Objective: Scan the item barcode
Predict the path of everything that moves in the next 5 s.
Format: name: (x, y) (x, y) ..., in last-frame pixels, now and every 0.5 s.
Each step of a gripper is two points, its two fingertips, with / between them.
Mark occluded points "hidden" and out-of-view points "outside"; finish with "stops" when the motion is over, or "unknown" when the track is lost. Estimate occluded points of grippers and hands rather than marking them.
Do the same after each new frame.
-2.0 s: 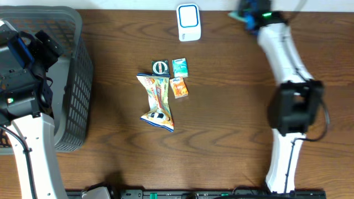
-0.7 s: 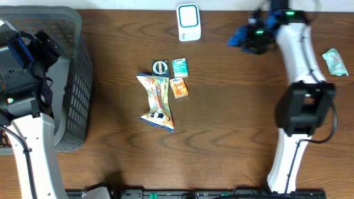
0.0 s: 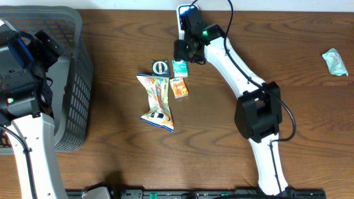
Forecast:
teal tissue pack: (180, 68) (180, 68) (189, 67) (198, 65) (204, 60) (204, 56) (204, 56) (200, 60) hidden hidden hidden
orange tissue pack: (179, 87) (179, 87) (180, 90) (180, 93) stops
robot's right gripper: (176, 55)/(189, 56) (182, 59)/(191, 61) (183, 71)/(183, 71) (198, 70)/(198, 70) (205, 56)/(205, 56) (204, 54)/(204, 54) (204, 54)/(204, 54) (203, 56)/(203, 56) (203, 65)/(203, 65) (199, 25)/(199, 25) outside

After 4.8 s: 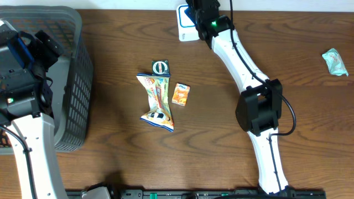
orange tissue pack: (181, 95) (181, 95) (181, 95) (181, 95) (181, 95) (181, 95) (181, 95) (181, 95) (181, 95) (181, 96) (202, 100)
robot's right gripper: outside outside (191, 11)/(191, 11) (221, 2)/(221, 2) (302, 41)/(302, 41) (303, 54)/(329, 56) (264, 44)/(280, 49) (212, 57)/(220, 59) (173, 80)/(176, 79) (176, 87)/(177, 86) (204, 93)/(208, 91)

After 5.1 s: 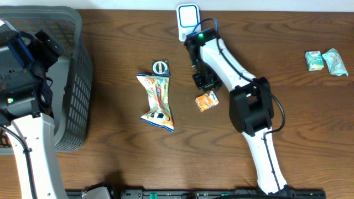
orange tissue pack: (207, 101) (207, 101) (207, 101) (207, 101) (208, 101) (208, 101) (208, 101) (209, 95) (213, 87) stops
robot's right gripper: (209, 94)/(215, 92) (215, 93)/(223, 90) (209, 101)/(215, 100) (199, 108)/(199, 108) (199, 109)/(199, 109) (208, 116)/(208, 116) (206, 115)/(207, 114) (198, 102)/(198, 102) (214, 76)/(214, 76) (216, 82)/(232, 83) (213, 83)/(225, 85)

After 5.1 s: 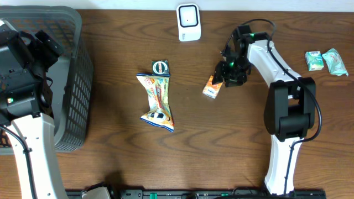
orange tissue pack: (213, 87) (210, 86) (208, 83) (204, 67) (210, 59) (206, 61) (210, 72) (208, 14) hidden hidden hidden
robot's right gripper: (213, 83)/(224, 85) (211, 87)/(213, 87) (209, 82)/(209, 82) (205, 66)/(205, 66) (210, 59)/(210, 59) (206, 62)/(206, 62) (212, 70)/(212, 70) (210, 12)/(210, 12) (195, 0)/(195, 0) (191, 12)/(191, 12) (193, 12)/(193, 12)

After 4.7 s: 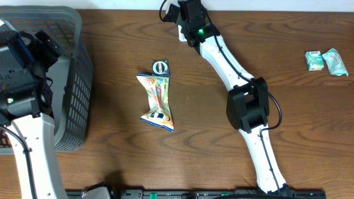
orange tissue pack: hidden hidden (300, 42) (315, 59) (328, 74) stops
robot's right gripper: (193, 12)/(193, 12) (200, 10)/(200, 10) (290, 32)/(290, 32) (330, 55)/(331, 55) (313, 52)/(339, 61) (257, 31)/(271, 43) (186, 58)/(195, 58) (169, 73)/(181, 67) (148, 85)/(163, 75) (146, 101)/(158, 91) (158, 99)/(158, 99)

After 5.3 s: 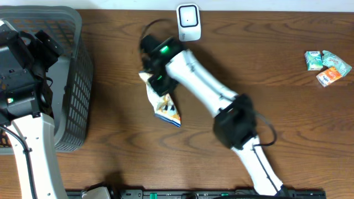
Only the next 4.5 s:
pale yellow snack bag: (160, 97) (168, 99) (186, 95) (186, 95) (187, 95) (199, 97) (205, 98) (208, 98) stops
robot's right gripper: (162, 93)/(162, 93) (176, 95)/(176, 95) (208, 88)/(208, 88) (191, 73)/(194, 72) (182, 91)/(182, 91) (199, 94)/(199, 94) (205, 93)/(207, 92) (216, 99)/(216, 99) (210, 77)/(210, 77) (204, 87)/(204, 87)

